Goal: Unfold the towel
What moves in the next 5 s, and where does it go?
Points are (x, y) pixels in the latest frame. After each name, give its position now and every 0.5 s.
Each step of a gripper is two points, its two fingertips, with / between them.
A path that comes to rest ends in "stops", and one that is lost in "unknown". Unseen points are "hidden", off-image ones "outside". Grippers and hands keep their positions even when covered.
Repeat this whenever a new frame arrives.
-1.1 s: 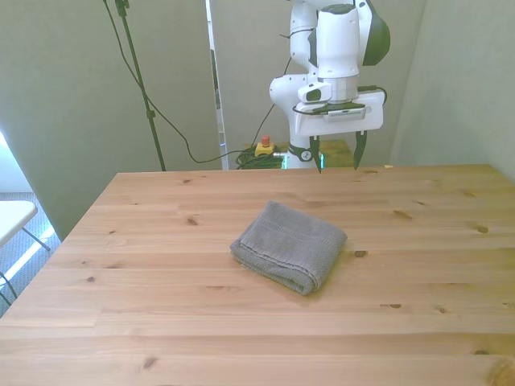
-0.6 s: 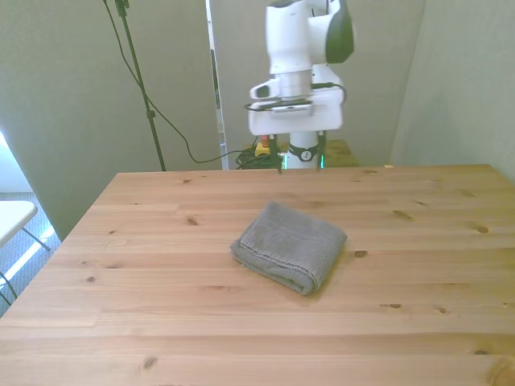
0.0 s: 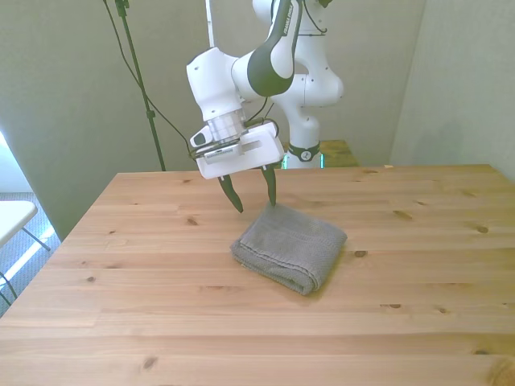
gray towel: (289, 247) (289, 247) (289, 247) (290, 248) (274, 247) (255, 247) (236, 247) (235, 248) (244, 248) (270, 244) (291, 246)
gripper: (242, 208)/(272, 202) (251, 219)/(283, 212) (257, 223)/(278, 218) (264, 221)/(270, 220) (257, 214)/(258, 214) (239, 206)/(239, 206) (207, 214)/(207, 214) (203, 212)/(203, 212) (256, 211)/(256, 211) (323, 198)/(323, 198) (349, 196)/(349, 196)

